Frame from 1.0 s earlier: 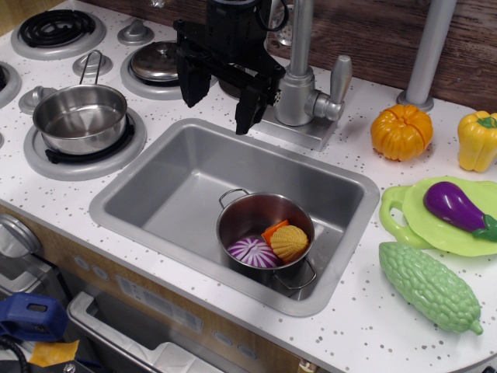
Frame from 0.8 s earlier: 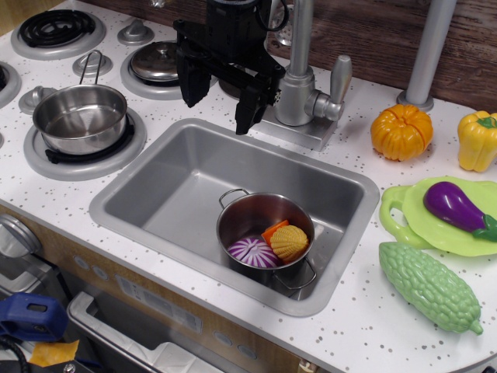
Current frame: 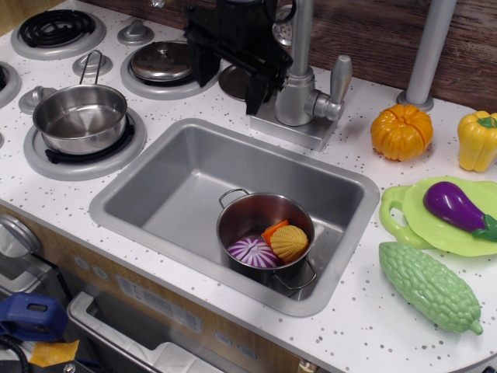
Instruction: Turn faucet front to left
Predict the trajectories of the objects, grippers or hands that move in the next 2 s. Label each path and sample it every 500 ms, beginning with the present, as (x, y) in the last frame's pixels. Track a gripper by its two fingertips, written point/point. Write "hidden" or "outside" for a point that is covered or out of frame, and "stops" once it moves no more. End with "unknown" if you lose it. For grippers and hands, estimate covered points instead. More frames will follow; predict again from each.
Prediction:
silver faucet: (294, 64) (294, 64) (292, 62) (288, 59) (284, 57)
black robot gripper: (202, 86)/(251, 114) (213, 65)/(262, 92) (222, 61)/(256, 81) (208, 46)/(233, 60) (200, 44)/(210, 51)

